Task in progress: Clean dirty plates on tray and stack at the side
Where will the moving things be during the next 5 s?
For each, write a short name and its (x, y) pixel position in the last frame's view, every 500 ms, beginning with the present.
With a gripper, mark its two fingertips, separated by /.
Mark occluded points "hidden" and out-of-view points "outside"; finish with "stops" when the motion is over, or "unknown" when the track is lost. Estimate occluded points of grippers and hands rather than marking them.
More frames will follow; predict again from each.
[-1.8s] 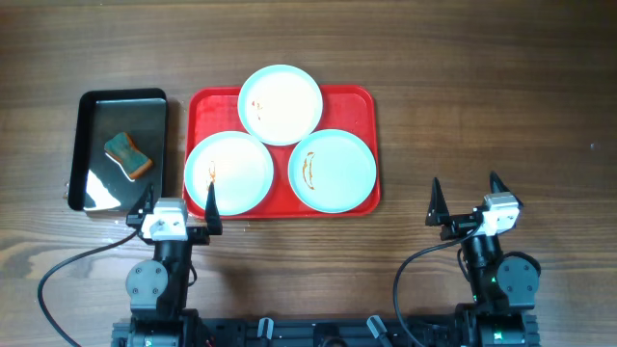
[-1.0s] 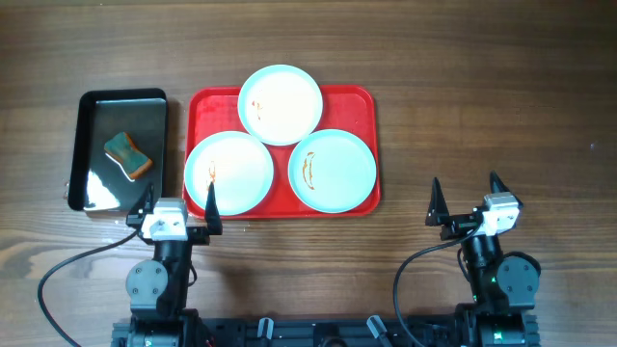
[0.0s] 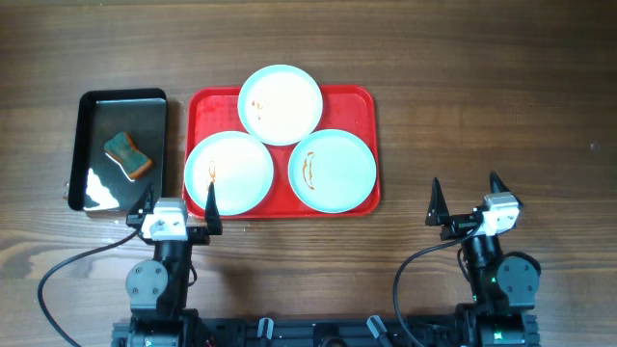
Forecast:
green and orange sponge: (128, 155) (128, 155) (128, 155) (128, 155) (128, 155) hidden (128, 155) (128, 155) (130, 160) (133, 166) (131, 168)
robot's left gripper: (153, 184)/(207, 185) (153, 184)/(207, 185) (153, 184)/(207, 185) (153, 184)/(207, 185) (230, 192)/(263, 214) (169, 170)/(220, 163) (96, 148)/(140, 116) (91, 168)/(125, 137) (113, 176)/(142, 152) (119, 180)/(143, 160) (120, 158)/(120, 157)

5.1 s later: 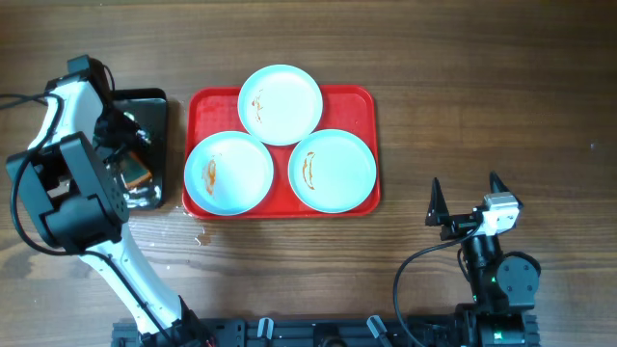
green and orange sponge: (131, 168) (132, 171) (133, 171) (130, 172) (128, 177) (124, 162) (120, 147) (110, 109) (202, 129) (246, 158) (245, 165)
robot's left gripper: (114, 163)/(124, 155) (117, 189)/(150, 164) (125, 185)/(140, 174) (115, 177)/(134, 163) (112, 165)/(112, 164) (105, 133)/(105, 132) (64, 82)/(65, 82) (106, 111)/(106, 111) (213, 126)/(213, 126) (234, 166)/(237, 166) (217, 145)/(243, 136)

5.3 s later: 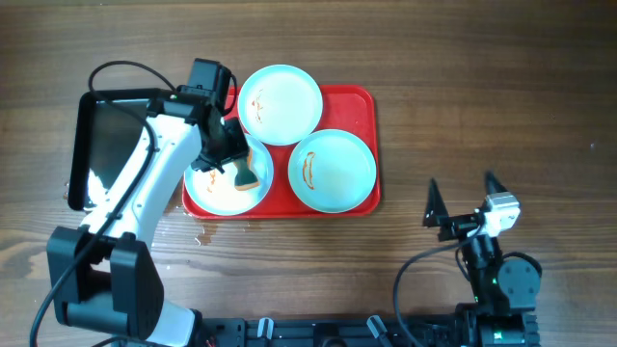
green and orange sponge: (244, 169) (244, 168) (244, 167) (244, 167) (244, 167) (246, 167) (248, 167) (249, 167) (245, 172) (233, 170) (226, 164)
robot's left gripper: (220, 160)/(239, 154) (190, 165)/(218, 151) (188, 167)/(222, 150) (176, 171)/(212, 154) (164, 176)/(199, 157) (165, 176)/(199, 158) (212, 175)/(237, 162) (231, 169)/(251, 158) (242, 170)/(245, 168) (201, 179)/(201, 179) (224, 159)/(224, 158)
robot's right gripper: (432, 179)/(483, 171) (420, 181)/(440, 161) (317, 104)/(337, 95) (265, 150)/(285, 144) (261, 151)/(271, 148) (270, 161)/(277, 160) (275, 164)/(275, 164) stops

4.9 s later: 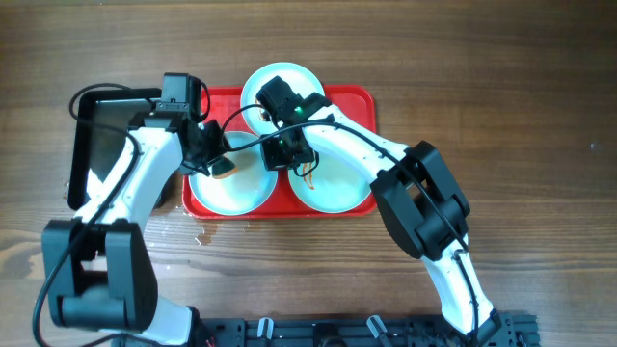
green and orange sponge: (220, 163) (227, 174) (215, 187) (226, 186) (208, 191) (195, 187) (196, 188) (197, 189) (193, 189) (189, 190) (185, 190)
light blue plate: (233, 173) (233, 173) (233, 173) (234, 173) (234, 173) (237, 168) (250, 151) (263, 134) (267, 129) (270, 126) (274, 122)
robot's left gripper: (215, 156)/(215, 156) (228, 161)/(229, 161) (199, 181)/(199, 181) (225, 179)/(225, 179) (192, 190)/(192, 190) (184, 161)/(184, 161) (190, 171)/(190, 171) (187, 176)/(188, 176) (187, 176)/(188, 176) (187, 175)/(187, 175) (177, 177)/(178, 177)
robot's right gripper: (275, 166)/(275, 166) (275, 166)/(275, 166) (275, 167)/(275, 167) (275, 167)/(276, 167) (272, 169)/(272, 169) (275, 169)/(276, 169) (306, 113)/(306, 113) (289, 108)/(290, 108) (291, 107)/(292, 106) (300, 93)/(300, 93) (292, 98)/(292, 98)

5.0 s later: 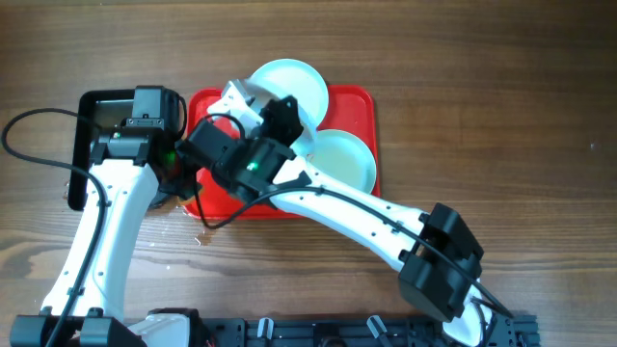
green and orange sponge: (185, 190) (188, 189) (189, 188) (190, 185) (194, 180) (197, 178) (198, 177) (198, 176) (208, 171) (224, 165) (218, 169)
light blue plate: (274, 121) (350, 88) (419, 83) (441, 107) (440, 113) stops
light blue plate: (286, 99) (286, 99) (286, 99) (286, 99) (286, 99) (286, 99) (270, 115) (235, 150) (226, 161) (238, 153) (235, 155)
robot's left gripper: (177, 177)/(178, 177) (178, 175)/(178, 175) (178, 173)/(178, 173) (178, 171)/(178, 171) (184, 164)/(184, 164) (185, 164)/(185, 164) (185, 163)/(185, 163) (186, 157)/(186, 157) (197, 167)/(197, 167) (217, 157)/(217, 157) (230, 160)/(230, 160)
robot's right gripper: (291, 102)/(291, 102) (353, 85)/(353, 85) (478, 98)/(478, 98) (449, 104)/(467, 119) (338, 73)/(381, 68) (320, 94)/(344, 90) (310, 104)/(311, 104) (265, 145)/(265, 145) (269, 148)/(270, 148) (279, 148)/(279, 148) (279, 148)/(280, 148)

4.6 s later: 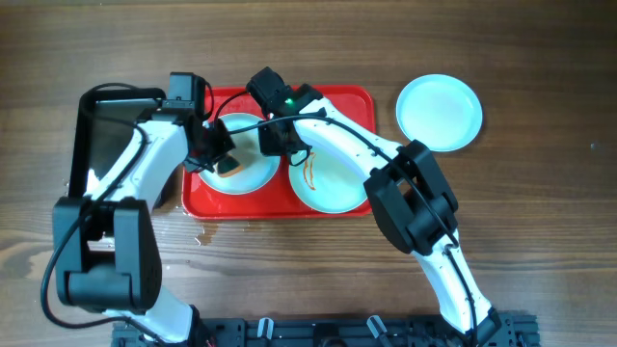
green and orange sponge: (227, 163) (217, 170) (210, 174) (225, 161) (220, 162) (187, 181) (182, 184) (191, 186) (193, 187) stops
light blue plate: (238, 153) (234, 155) (232, 156) (234, 156) (235, 158) (238, 152) (252, 134) hidden (290, 94) (291, 101) (300, 80)
robot's left gripper: (221, 156)/(221, 156) (228, 161)/(229, 161) (192, 169)/(192, 169) (223, 144)/(223, 144) (204, 164)/(204, 164) (164, 165)/(164, 165) (168, 169)/(168, 169) (178, 174)/(178, 174) (180, 177)/(180, 177) (183, 174)/(183, 174) (184, 175)/(184, 175)
robot's right gripper: (279, 148)/(280, 148) (280, 149)/(280, 149) (274, 153)/(275, 153) (279, 150)/(280, 150) (279, 150)/(279, 150) (279, 148)/(280, 148) (302, 90)/(303, 90) (313, 65)/(314, 65) (300, 81)/(300, 81) (327, 69)/(327, 69) (317, 72)/(317, 72)

